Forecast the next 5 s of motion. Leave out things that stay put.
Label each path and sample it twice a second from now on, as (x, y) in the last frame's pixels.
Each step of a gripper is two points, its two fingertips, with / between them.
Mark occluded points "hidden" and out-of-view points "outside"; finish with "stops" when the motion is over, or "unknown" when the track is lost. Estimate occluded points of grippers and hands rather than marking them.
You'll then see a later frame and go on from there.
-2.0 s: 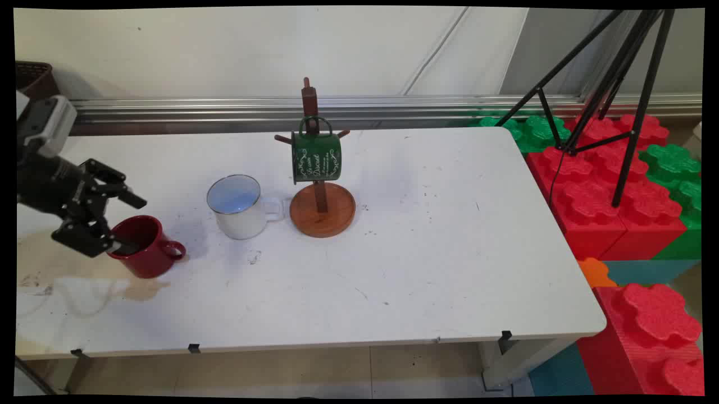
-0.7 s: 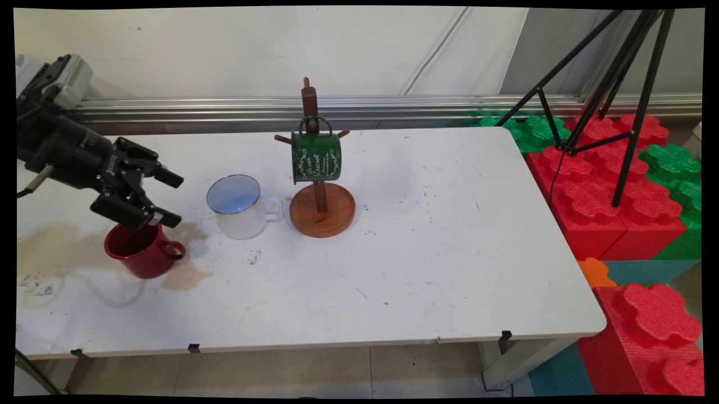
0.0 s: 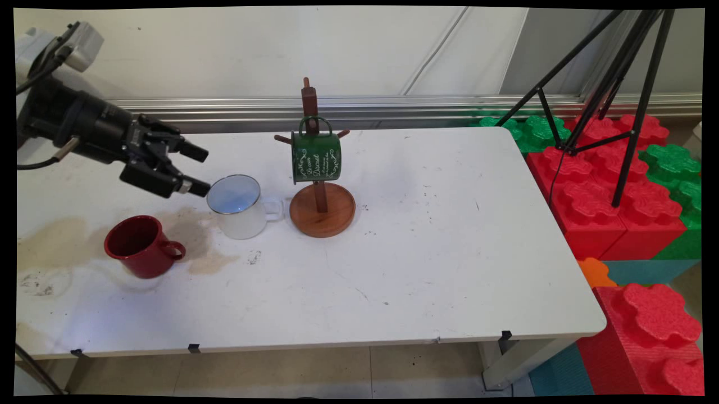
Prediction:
black robot gripper: (208, 192)/(206, 156) (231, 177)/(227, 147) (258, 173)/(252, 146) (284, 176)/(274, 150) (296, 176)/(285, 154) (302, 173)/(291, 154) (305, 170)/(295, 154) (310, 168)/(301, 155) (313, 164)/(310, 158) stops

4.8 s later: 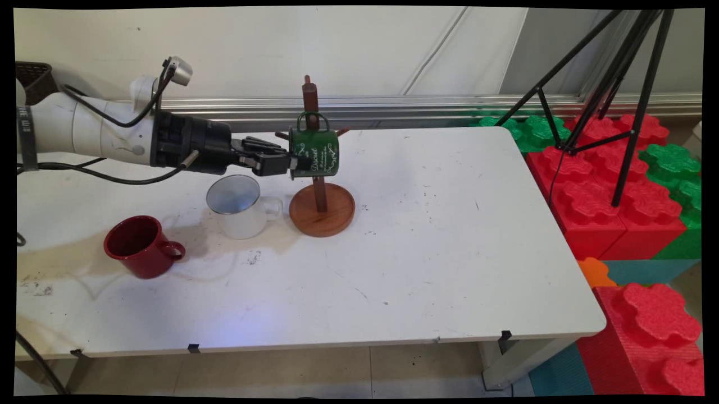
green mug: (313, 150) (317, 148) (317, 152) (316, 158) (308, 169) (283, 188) (253, 199) (219, 193) (189, 181) (172, 175) (162, 172)
black robot gripper: (310, 163)/(307, 157) (312, 161)/(309, 155) (311, 164)/(308, 158) (308, 171)/(306, 164) (299, 185)/(298, 177) (272, 206)/(272, 197) (238, 217)/(240, 208) (204, 212)/(208, 204) (174, 198)/(177, 191) (159, 191)/(162, 184) (150, 187)/(154, 181)

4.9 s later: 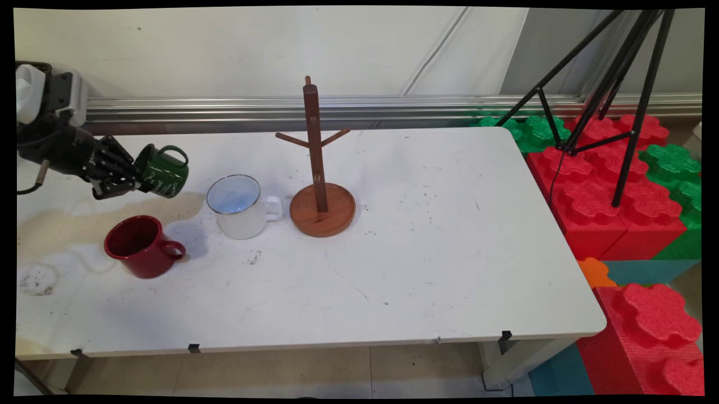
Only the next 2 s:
green mug: (162, 172) (161, 176) (161, 182) (160, 186) (156, 194)
black robot gripper: (151, 186)/(154, 181) (150, 191)/(153, 185) (149, 197)/(153, 191) (149, 201)/(153, 195) (141, 217)/(152, 193)

